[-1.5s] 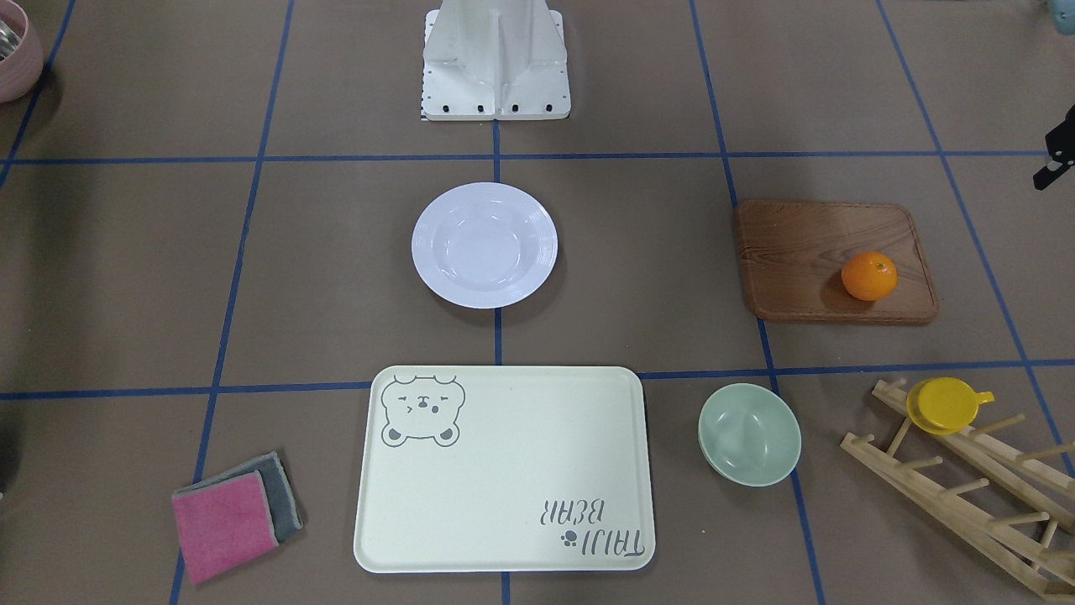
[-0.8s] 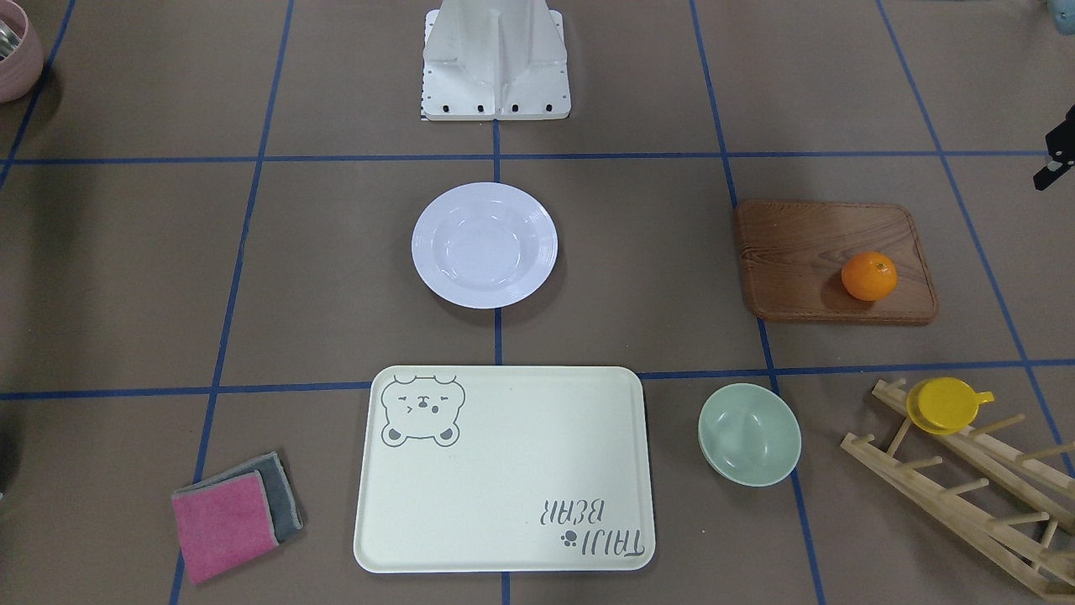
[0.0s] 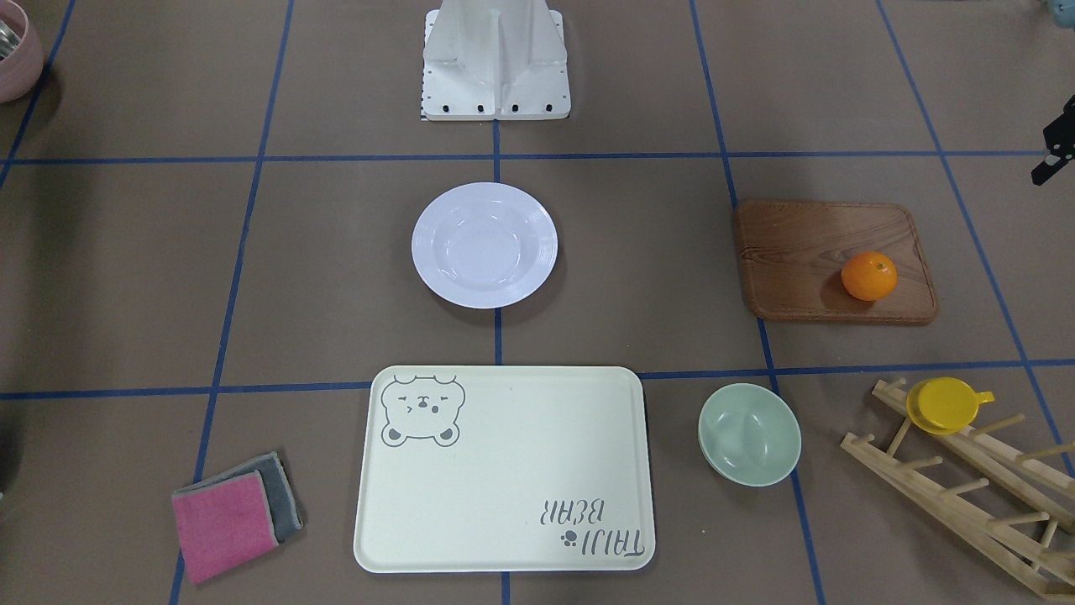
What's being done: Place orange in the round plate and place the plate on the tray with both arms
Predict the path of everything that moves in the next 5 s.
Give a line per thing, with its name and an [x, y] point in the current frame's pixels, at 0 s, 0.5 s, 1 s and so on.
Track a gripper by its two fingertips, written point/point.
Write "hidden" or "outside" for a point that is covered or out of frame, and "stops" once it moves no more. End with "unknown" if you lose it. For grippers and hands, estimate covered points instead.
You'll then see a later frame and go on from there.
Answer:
orange: [868, 276] [868, 276] [868, 276] [868, 276] [868, 276] [868, 276] [868, 275] [865, 274] [863, 273] [847, 276] [814, 283]
robot's left gripper: outside/[1038, 182] outside/[1031, 182] [1050, 219]/[978, 190] [984, 244]/[917, 216] [936, 279]/[876, 251] [914, 285]/[858, 257] [901, 283]/[847, 255] [905, 285]/[850, 258] [895, 284]/[842, 257] [897, 289]/[843, 263] [879, 291]/[835, 271]

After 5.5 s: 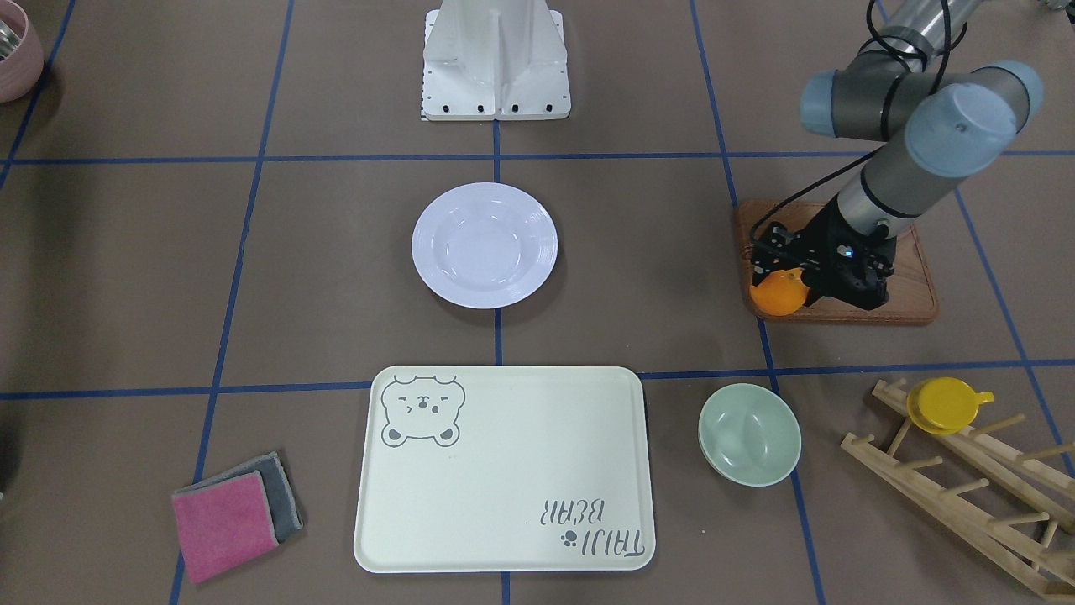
orange: [779, 291] [684, 277] [588, 264] [492, 251] [487, 253] stops
robot's left gripper: [800, 301]/[754, 282] [646, 271]/[599, 256] [541, 257]/[494, 246] [515, 255]/[471, 247] [513, 252]/[468, 243] [516, 247]/[461, 236] [537, 240]/[480, 226] [633, 258]/[575, 237] [761, 291]/[700, 264] [815, 299]/[753, 271] [820, 303]/[757, 276]
robot's right gripper: outside outside outside outside outside outside outside [180, 270]/[114, 296] [372, 253]/[318, 271] [420, 231]/[386, 251] [422, 222]/[401, 241]

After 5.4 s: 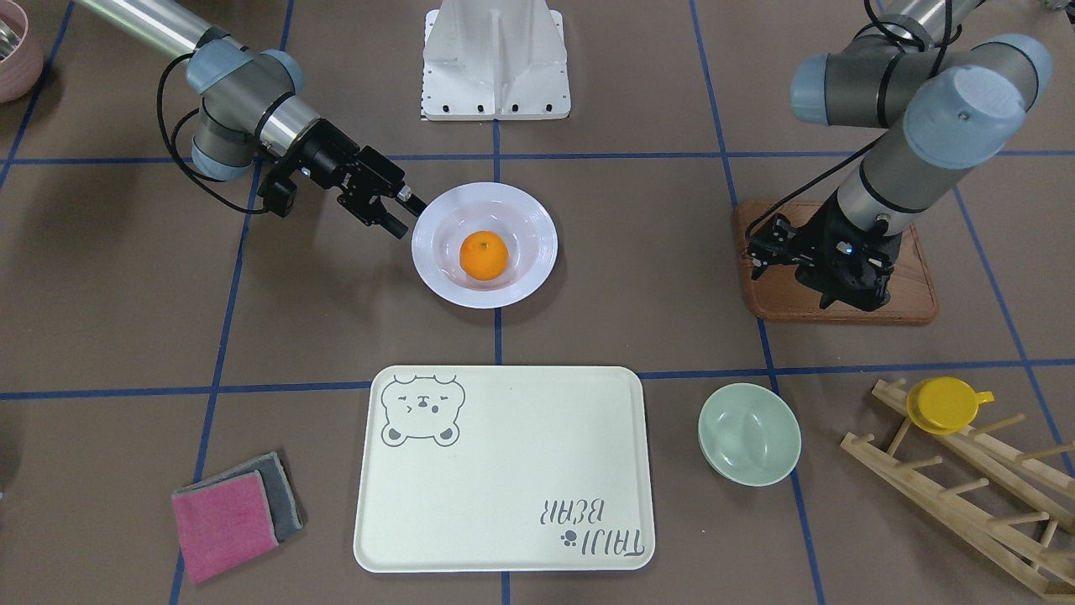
orange: [484, 255] [484, 255] [484, 255] [485, 255] [486, 255] [489, 255] [491, 255] [493, 255] [503, 258] [512, 269] [511, 320]
white round plate: [484, 245] [484, 245] [484, 245] [485, 245] [486, 245] [489, 245] [491, 244] [493, 244] [496, 245] [499, 255] [500, 303]
robot's right gripper: [423, 214]/[405, 235] [408, 220]/[391, 235] [421, 214]/[403, 228] [434, 217]/[415, 230] [441, 219]/[424, 233] [447, 219]/[431, 233] [450, 221]/[436, 232] [450, 224]/[443, 230] [451, 224]/[447, 228] stops

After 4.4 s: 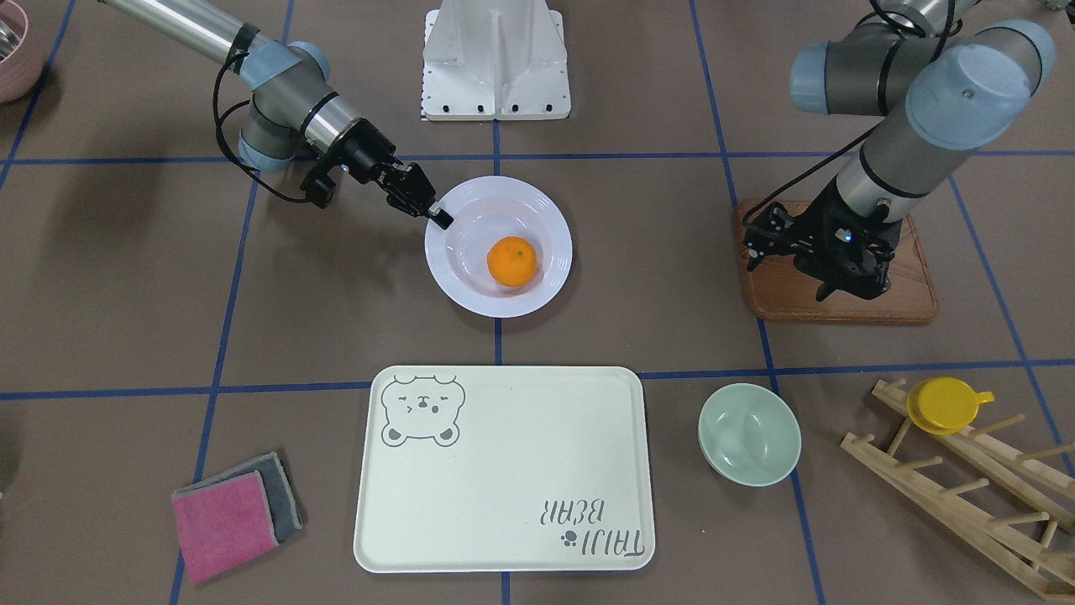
orange: [512, 261] [511, 311] [510, 361] [509, 412] [504, 456] [502, 467] [502, 460] stops
white round plate: [499, 247] [499, 295] [500, 342] [500, 390] [501, 433] [501, 443] [502, 436] stops
robot's right gripper: [449, 226]/[448, 227] [450, 222]/[449, 223] [445, 244]/[444, 244] [452, 339]/[452, 339] [471, 386]/[470, 385] [467, 386]/[467, 386] [467, 382]/[466, 380] [469, 357]/[461, 353] [450, 316]/[439, 318] [456, 295]/[418, 310] [343, 351]/[292, 371]

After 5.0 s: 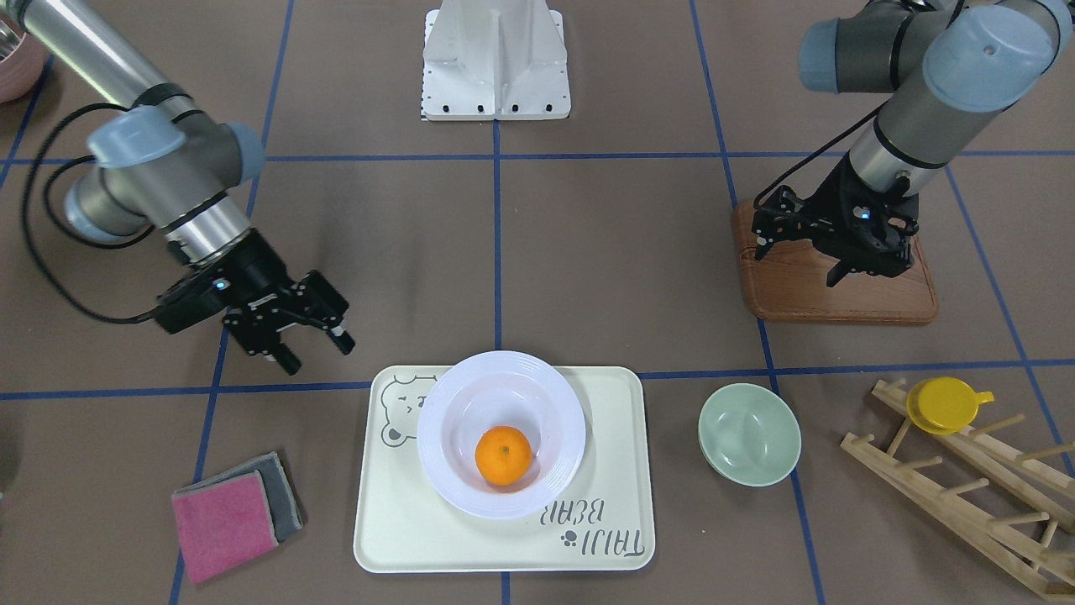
robot's left gripper: [826, 282]/[760, 257] [858, 288]/[792, 258] [956, 289]/[887, 256] [1012, 283]/[941, 250] [1030, 286]/[959, 254] [1054, 279]/[988, 246] [1071, 276]/[1006, 245] stops
robot's right gripper: [356, 348]/[305, 367] [172, 365]/[106, 396] [46, 329]/outside [4, 312]/outside outside outside outside outside stops

